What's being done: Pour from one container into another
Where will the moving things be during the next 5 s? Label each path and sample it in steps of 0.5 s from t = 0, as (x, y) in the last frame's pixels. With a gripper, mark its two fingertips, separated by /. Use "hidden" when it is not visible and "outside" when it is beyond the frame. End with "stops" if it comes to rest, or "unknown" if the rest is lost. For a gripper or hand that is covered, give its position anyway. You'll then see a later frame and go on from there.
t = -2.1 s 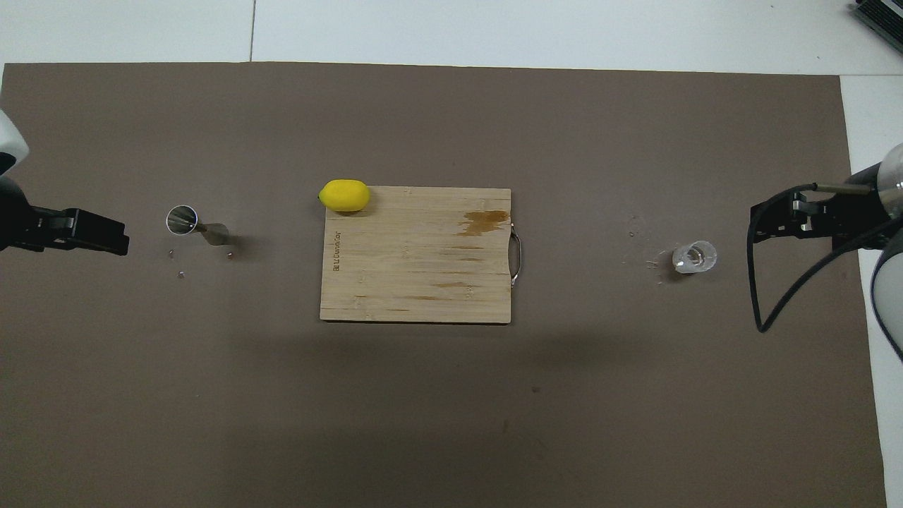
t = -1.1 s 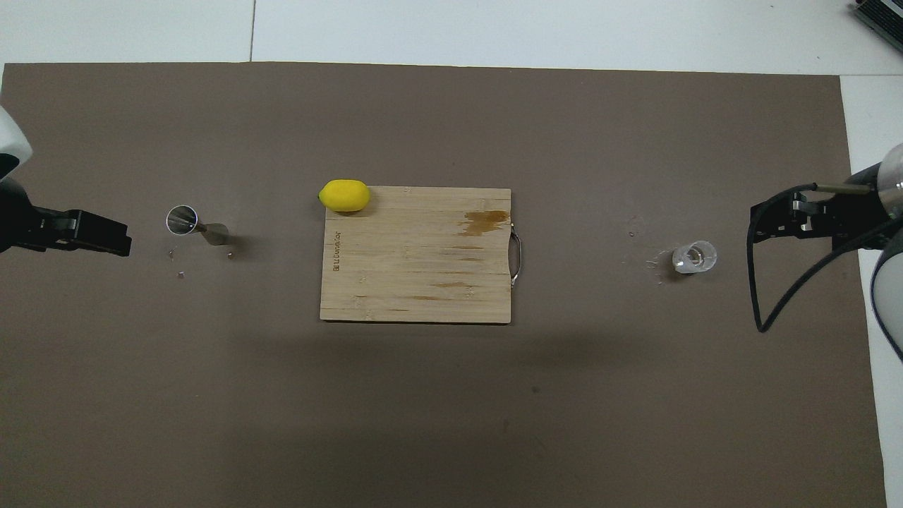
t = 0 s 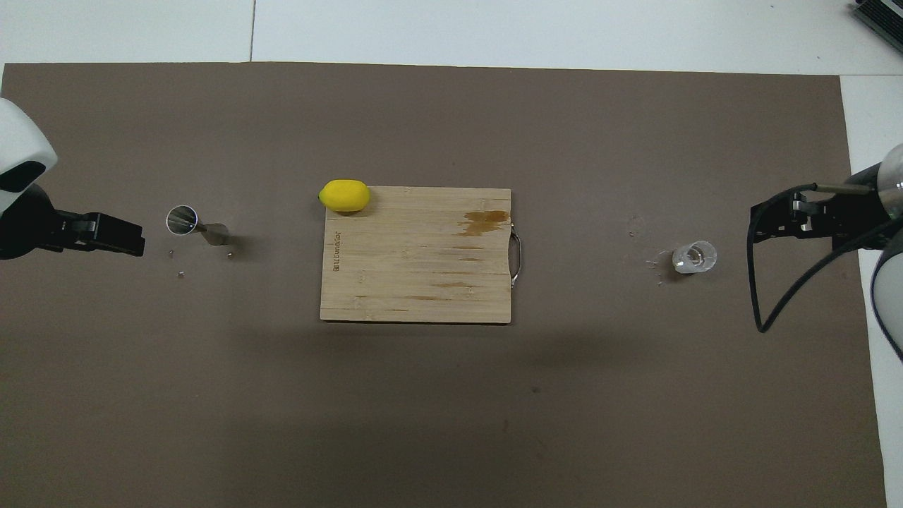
robot's left gripper: (136, 247)/(61, 243) (147, 246)/(78, 266) (138, 209)/(99, 265) (127, 207)/(122, 268) (128, 220)/(142, 274) (146, 216)/(162, 267) (161, 204)/(180, 252) (169, 200)/(189, 247) (175, 198)/(196, 243) stops

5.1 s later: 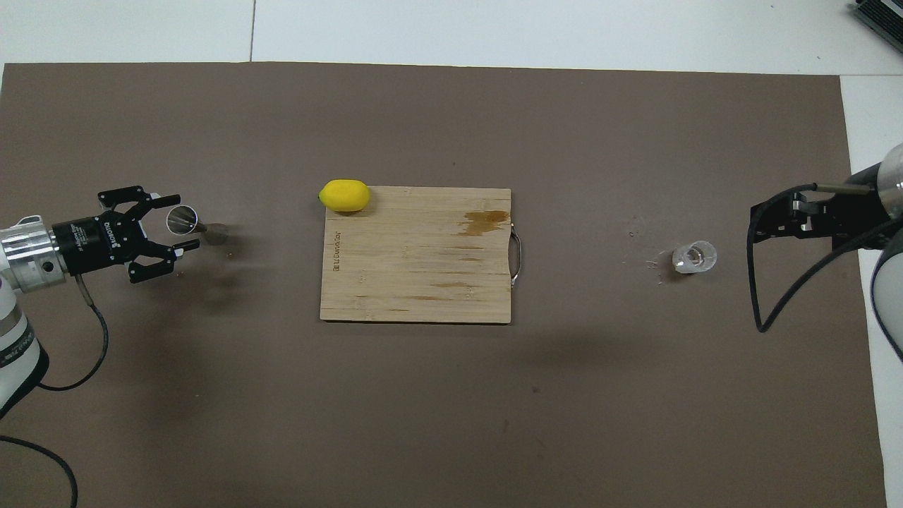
metal jigger: (196, 226) (197, 227) (230, 214) (272, 198) (343, 197) (431, 199) (458, 213) (472, 225) stops
robot's left gripper: (181, 202)/(197, 238) (187, 207)/(198, 232) (191, 199)/(200, 226) (263, 175)/(268, 206) (359, 169)/(367, 198) (436, 177)/(449, 205) (454, 192)/(469, 217) (471, 204)/(485, 229) (475, 207)/(489, 233) (472, 206)/(487, 233) (462, 197)/(489, 244)
robot's right gripper: (833, 243)/(755, 234) (833, 243)/(755, 234) (833, 243)/(755, 234) (833, 243)/(755, 234) (833, 243)/(755, 234) (833, 243)/(755, 234) (833, 243)/(755, 234) (833, 244)/(755, 234) (836, 243)/(757, 233) (841, 248)/(765, 227) (835, 250)/(768, 214)

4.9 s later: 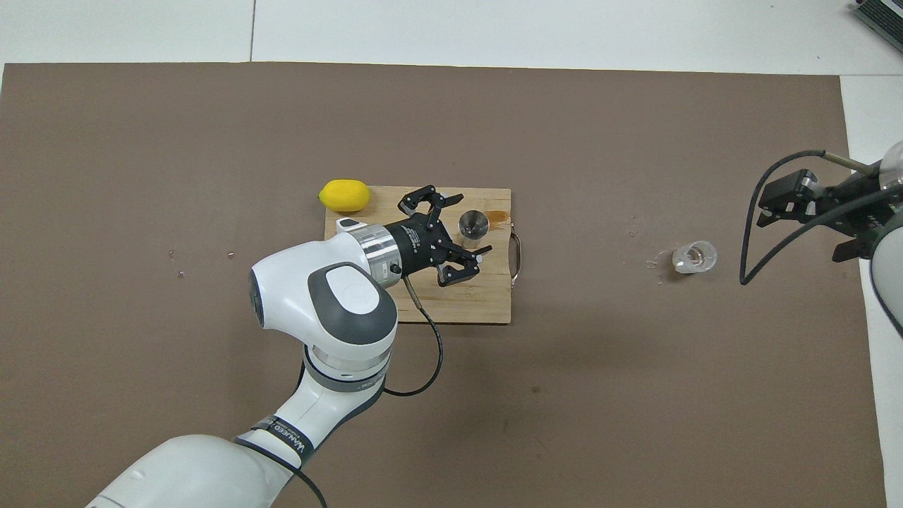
small clear glass: (694, 258) (694, 258) (694, 258) (694, 258) (694, 258) (694, 258) (694, 258) (694, 258) (694, 258) (693, 256) (660, 227)
robot's left gripper: (461, 197)/(488, 244) (472, 185)/(498, 236) (433, 168)/(447, 227) (345, 174)/(334, 237) (296, 179)/(261, 232) (253, 181)/(196, 201) (154, 208)/(85, 203) (119, 221)/(47, 213) (123, 238)/(47, 237) (104, 240)/(27, 238) (100, 242)/(23, 240)
robot's right gripper: (835, 252)/(763, 221) (814, 253)/(766, 206) (776, 250)/(746, 202) (757, 260)/(737, 212) (738, 274)/(722, 228) (720, 289)/(704, 243) (708, 290)/(695, 244) (698, 285)/(687, 239) (687, 277)/(681, 241) (682, 268)/(678, 242) (650, 246)/(647, 218)

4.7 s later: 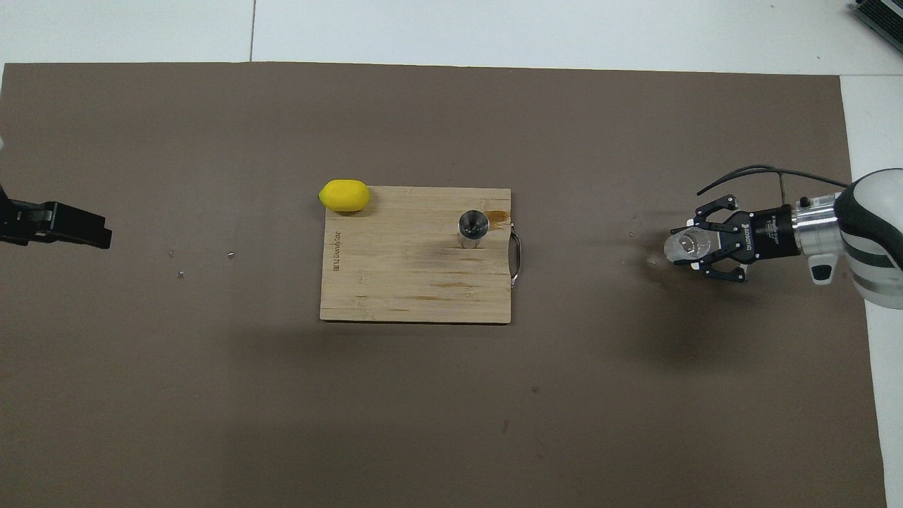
small clear glass: (687, 246) (638, 212) (592, 192) (541, 189) (503, 196) (489, 207) hidden hidden hidden hidden hidden
robot's left gripper: (102, 239)/(26, 237) (105, 244)/(28, 241) (105, 246)/(29, 244) (105, 246)/(29, 244) (109, 249)/(33, 247) (132, 249)/(56, 245) stops
robot's right gripper: (675, 260)/(672, 234) (621, 229)/(620, 201) (566, 211)/(568, 182) (527, 211)/(527, 182) (501, 215)/(497, 186) (501, 217)/(493, 188) (499, 220)/(488, 193) (505, 219)/(492, 193) stops

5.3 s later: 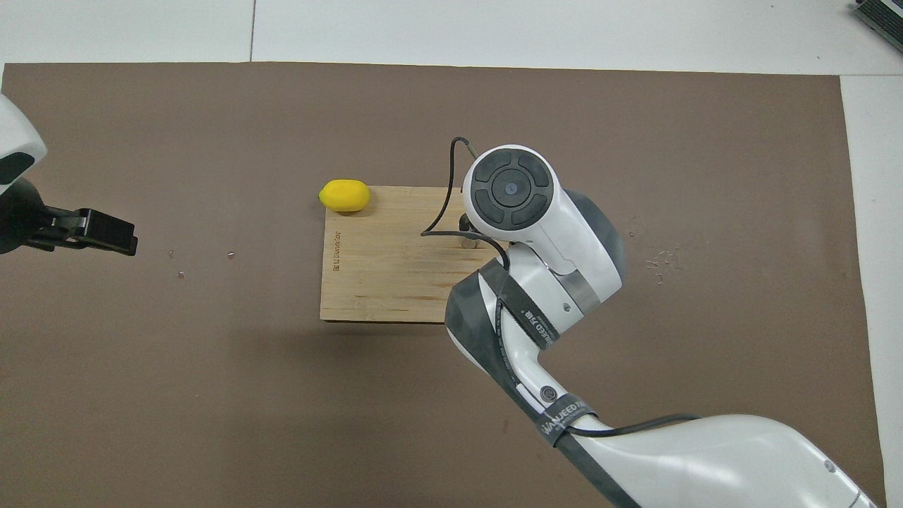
small clear glass: hidden (494, 220) (499, 216) (569, 198) (643, 213) (669, 238) stops
robot's right gripper: (511, 223)/(497, 197) (509, 227)/(497, 200) (523, 220)/(513, 192) (574, 207)/(566, 179) (643, 234)/(636, 208) (663, 257)/(657, 232) (663, 266)/(656, 228) (709, 263)/(693, 214) (745, 264)/(703, 228) (740, 248)/(682, 228) (791, 219)/(722, 198)

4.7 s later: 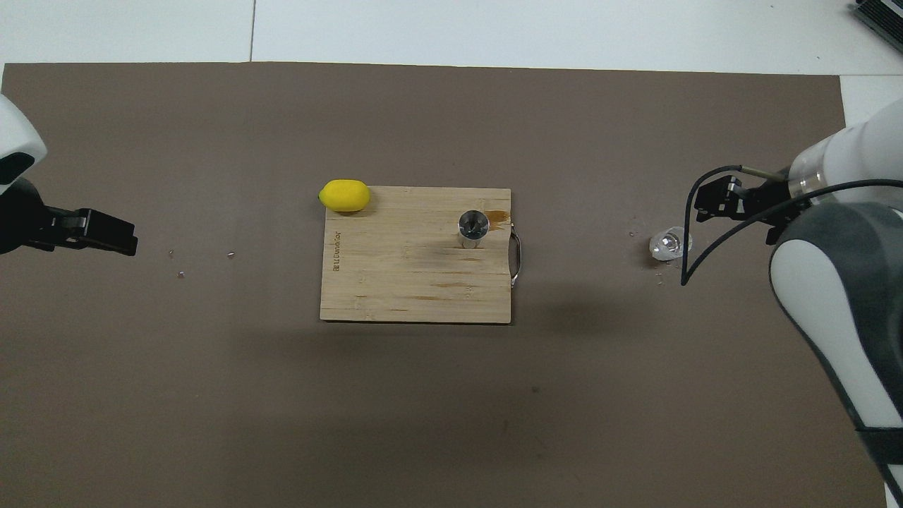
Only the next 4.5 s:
robot's right gripper: (767, 235)/(702, 215) (803, 209)/(732, 190) (818, 214)/(743, 200) (839, 233)/(761, 217) (838, 229)/(759, 215) (844, 236)/(764, 224) (837, 239)/(757, 228) (831, 246)/(752, 235) (826, 247)/(747, 237) unknown

